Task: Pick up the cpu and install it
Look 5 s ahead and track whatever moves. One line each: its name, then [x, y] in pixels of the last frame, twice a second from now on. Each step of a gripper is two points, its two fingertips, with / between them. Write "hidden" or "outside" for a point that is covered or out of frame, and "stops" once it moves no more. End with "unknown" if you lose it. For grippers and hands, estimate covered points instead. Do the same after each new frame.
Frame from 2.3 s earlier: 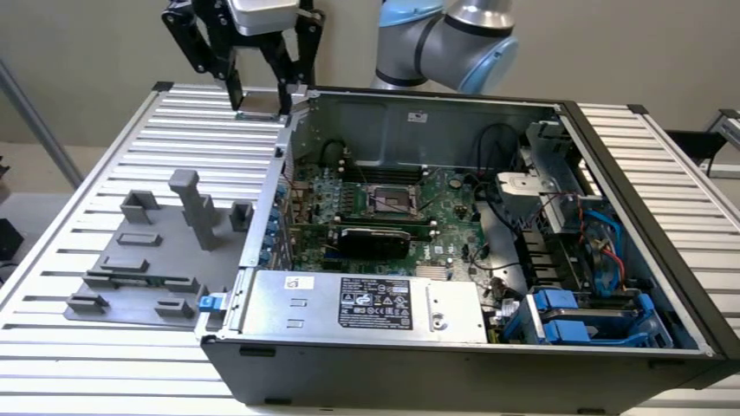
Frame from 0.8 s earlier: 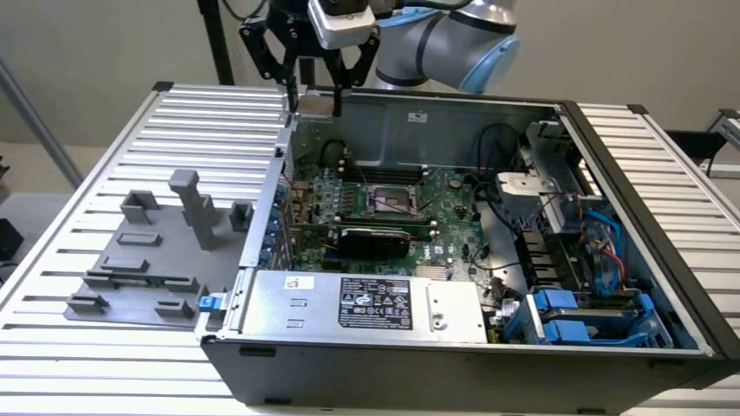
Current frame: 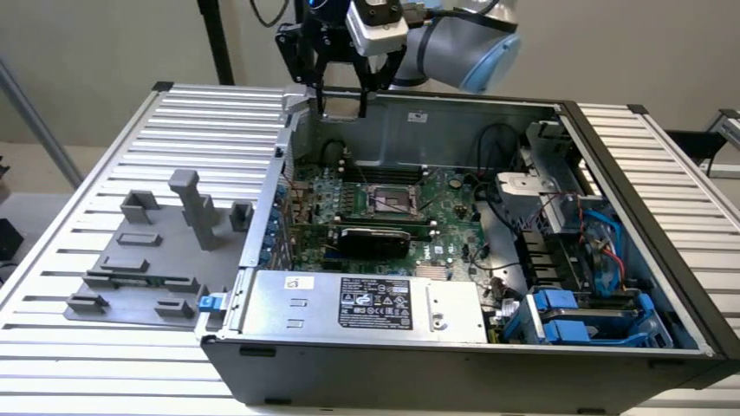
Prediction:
square silver CPU chip: [341, 109] [358, 111] [376, 113] [393, 116] [404, 119] [409, 120] stops
gripper: [363, 115]/[328, 112] [377, 115]/[343, 113] [393, 117]/[360, 115] [408, 120]/[376, 117] [421, 123]/[389, 121] [427, 125]/[395, 123] stops

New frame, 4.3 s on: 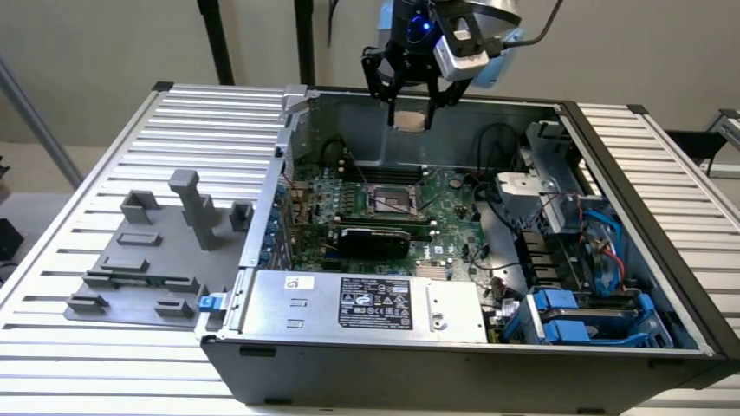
square silver CPU chip: [409, 121] [409, 123] [409, 125] [409, 127] [409, 130] [409, 133] [409, 136] [409, 139] [408, 142] [408, 145] [408, 148]
gripper: [425, 126]/[394, 123] [426, 128]/[394, 124] [426, 131]/[395, 125] [426, 135]/[396, 127] [426, 138]/[397, 129] [425, 142]/[397, 131] [425, 145]/[398, 133] [424, 149]/[399, 135] [423, 152]/[400, 138] [422, 155]/[401, 140] [421, 159]/[403, 143]

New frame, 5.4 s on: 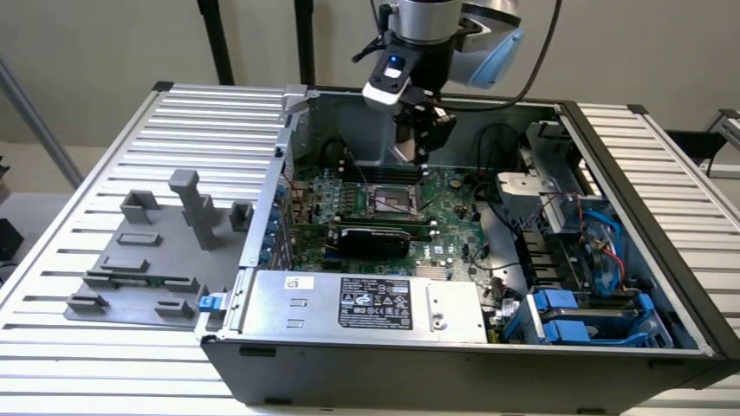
square silver CPU chip: [408, 150] [408, 153] [408, 155] [408, 157] [407, 159] [406, 161] [403, 163] [399, 166] [396, 168] [394, 172] [393, 176]
gripper: [420, 162]/[403, 145] [418, 165]/[404, 147] [417, 168]/[405, 150] [415, 171]/[407, 152] [414, 173]/[408, 154] [412, 174]/[407, 154] [406, 174]/[402, 155] [399, 175]/[396, 155] [396, 179]/[393, 160] [395, 183]/[393, 164] [395, 188]/[392, 168]

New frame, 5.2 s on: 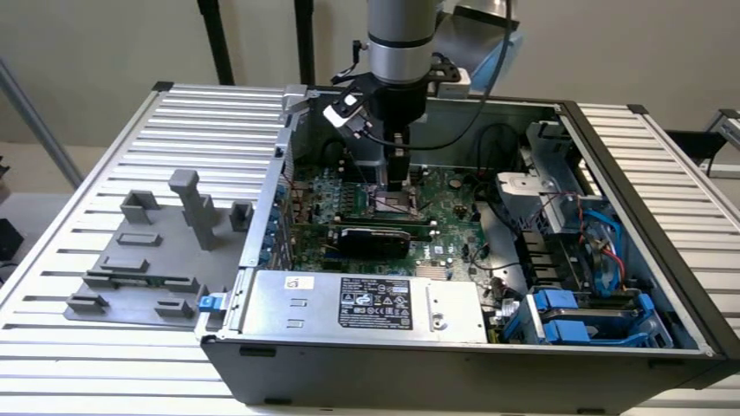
square silver CPU chip: [393, 178] [393, 182] [393, 186] [393, 190] [393, 193] stops
gripper: [394, 189]/[392, 170] [394, 194]/[393, 174] [394, 198]/[393, 179] [395, 202]/[393, 182] [394, 205]/[393, 186] stops

